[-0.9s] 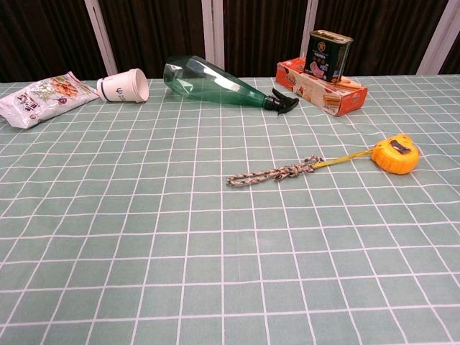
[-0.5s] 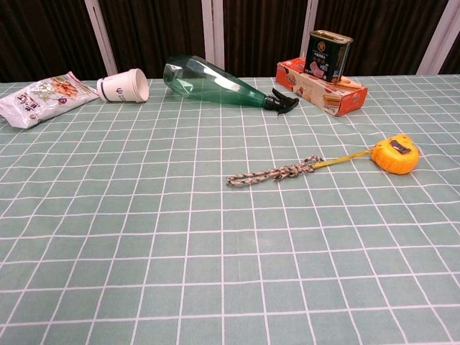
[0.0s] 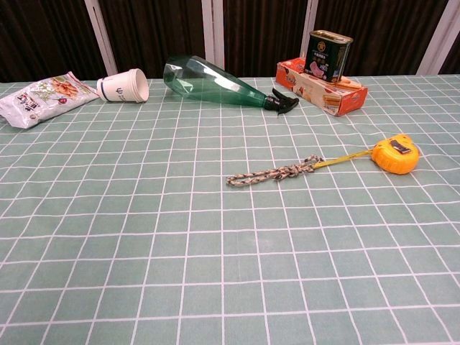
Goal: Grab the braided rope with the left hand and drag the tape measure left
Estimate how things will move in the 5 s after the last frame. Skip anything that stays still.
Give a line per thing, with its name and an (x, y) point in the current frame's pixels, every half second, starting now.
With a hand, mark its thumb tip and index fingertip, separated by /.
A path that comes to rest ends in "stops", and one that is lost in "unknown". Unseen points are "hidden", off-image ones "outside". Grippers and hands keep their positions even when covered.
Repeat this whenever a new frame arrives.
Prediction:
yellow tape measure: (393, 154) (393, 154) (393, 154) (393, 154) (393, 154) (393, 154) (393, 154) (393, 154) (393, 154) (386, 155) (330, 160)
braided rope: (277, 172) (277, 172) (277, 172) (277, 172) (277, 172) (277, 172) (277, 172) (277, 172) (276, 172) (267, 166) (202, 154)
left robot hand: outside outside (48, 146)/(96, 66) (158, 149)/(183, 116) (207, 161)/(219, 146) (223, 182)/(231, 172) (230, 188)/(235, 179) (231, 187)/(234, 180) (229, 185)/(232, 178) (214, 172)/(216, 167) (143, 153)/(145, 147)

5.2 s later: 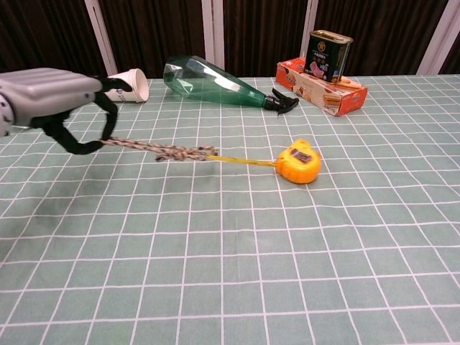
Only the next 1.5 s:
yellow tape measure: (296, 162) (162, 170) (82, 173) (62, 173)
braided rope: (164, 149) (36, 144) hidden hidden

